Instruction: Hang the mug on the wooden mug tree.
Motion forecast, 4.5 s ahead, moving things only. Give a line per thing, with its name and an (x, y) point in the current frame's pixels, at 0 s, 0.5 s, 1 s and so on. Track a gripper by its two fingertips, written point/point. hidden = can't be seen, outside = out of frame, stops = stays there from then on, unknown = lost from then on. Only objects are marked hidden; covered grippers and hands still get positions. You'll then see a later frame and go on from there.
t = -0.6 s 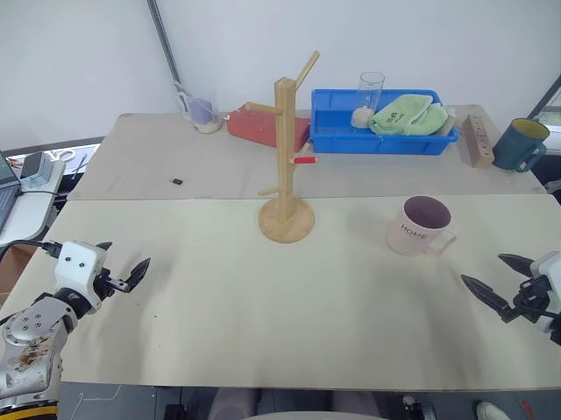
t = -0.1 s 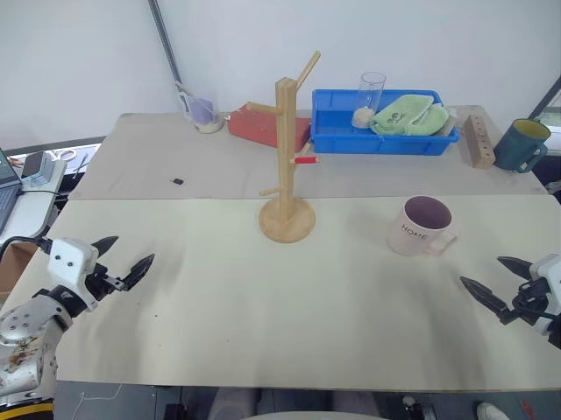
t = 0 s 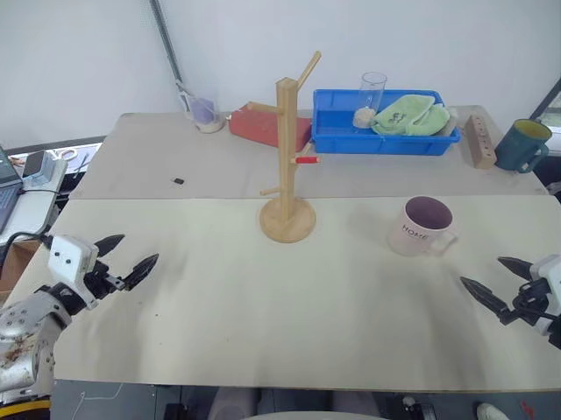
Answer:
pink HOME mug: (421, 227) (418, 227) (415, 227) (413, 227) (413, 227) (386, 222) (324, 197) (305, 196) (292, 195) (280, 195)
left gripper: (124, 234)/(159, 254) (178, 225)/(203, 255) (232, 215)/(248, 256) (275, 207)/(283, 255) (271, 204)/(282, 251) (254, 201)/(267, 246) (227, 198)/(243, 239) (228, 195)/(244, 236) (227, 183)/(245, 222) (222, 170)/(244, 206)
right gripper: (497, 258)/(460, 277) (479, 257)/(449, 266) (461, 255)/(438, 254) (445, 250)/(430, 243) (439, 233)/(435, 233) (418, 204)/(414, 207) (343, 151)/(340, 158) (318, 150)/(316, 156) (304, 150)/(302, 157) (311, 134)/(307, 163)

